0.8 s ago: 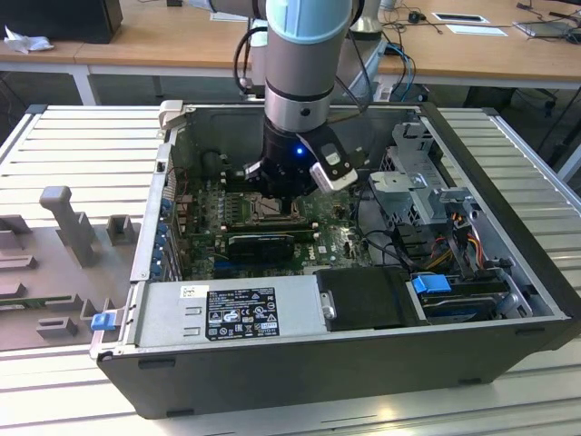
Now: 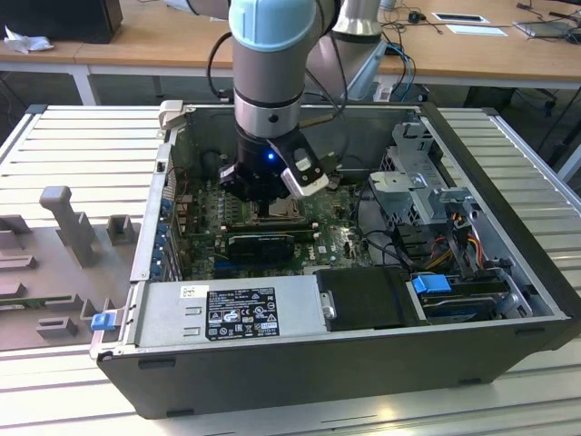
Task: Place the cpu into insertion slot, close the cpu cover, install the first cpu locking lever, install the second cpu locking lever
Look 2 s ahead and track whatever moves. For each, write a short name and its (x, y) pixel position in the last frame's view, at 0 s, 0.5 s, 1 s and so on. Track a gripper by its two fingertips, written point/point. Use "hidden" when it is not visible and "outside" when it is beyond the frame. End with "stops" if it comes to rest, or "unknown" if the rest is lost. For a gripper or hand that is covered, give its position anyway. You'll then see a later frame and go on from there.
gripper: (264, 214)/(263, 214) (262, 219)/(261, 219) (256, 220)/(256, 220) (255, 221)/(255, 221) (251, 221)/(251, 221)

